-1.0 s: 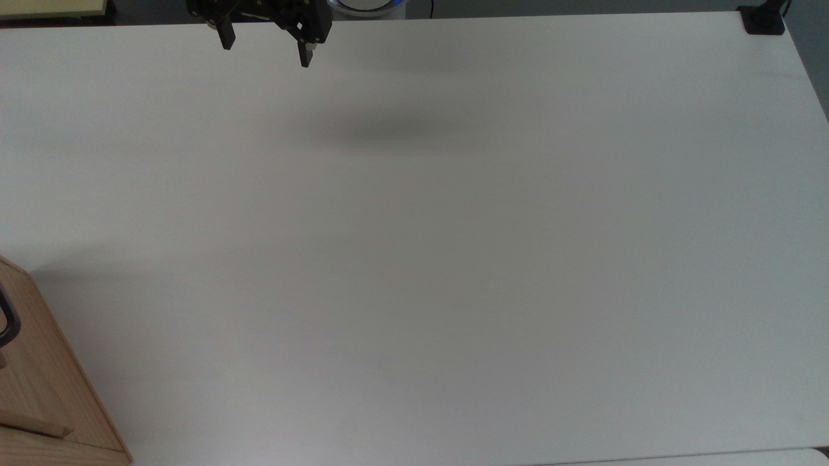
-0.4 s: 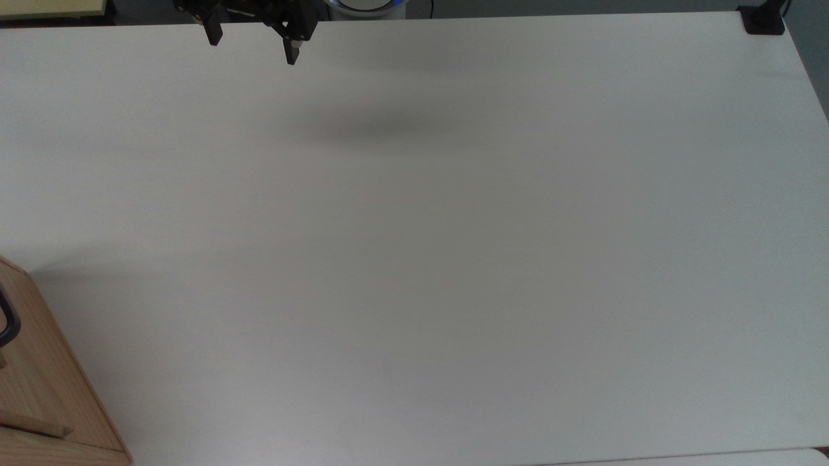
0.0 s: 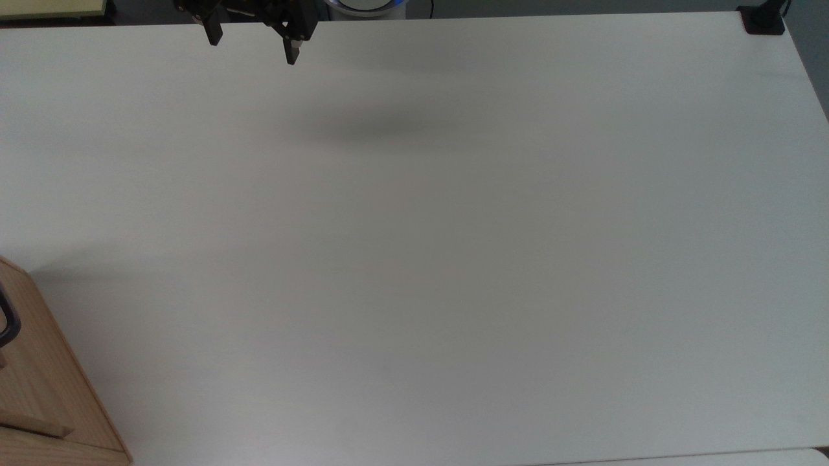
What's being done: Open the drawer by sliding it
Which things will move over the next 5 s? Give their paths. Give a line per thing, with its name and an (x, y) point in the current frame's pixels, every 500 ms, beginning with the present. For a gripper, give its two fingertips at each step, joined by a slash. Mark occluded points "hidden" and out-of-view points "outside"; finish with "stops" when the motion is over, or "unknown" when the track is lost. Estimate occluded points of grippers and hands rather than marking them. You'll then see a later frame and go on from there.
wooden drawer with black handle: (16, 359) (16, 359) (16, 359) (16, 359) (16, 359) (16, 359) (16, 359) (21, 354) (27, 342) (45, 297) (53, 286)
gripper: (221, 43)/(290, 60) (221, 42)/(285, 64) (184, 86)/(261, 93) (45, 169)/(134, 179) outside/(34, 204) outside/(2, 247) outside/(11, 265) outside/(8, 273) outside/(9, 269) (77, 222)/(92, 223) (171, 171)/(171, 171)

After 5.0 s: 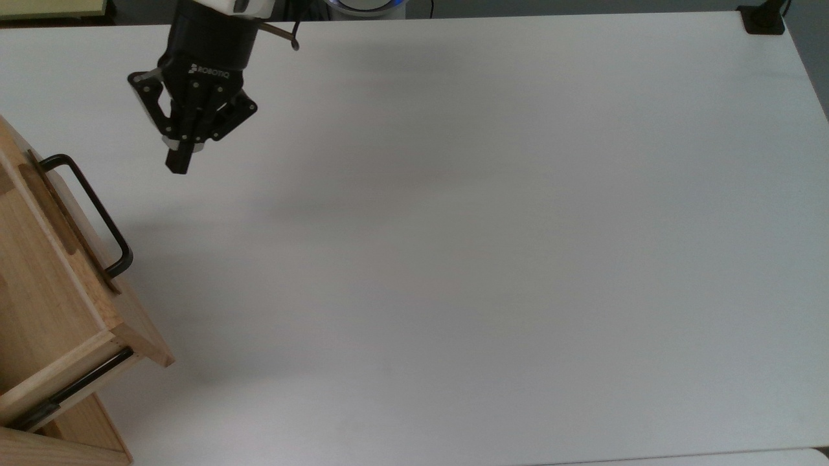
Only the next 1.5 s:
gripper: (175, 171)/(176, 171) (186, 170)/(199, 172) (265, 107)/(333, 125) (290, 64)/(358, 75)

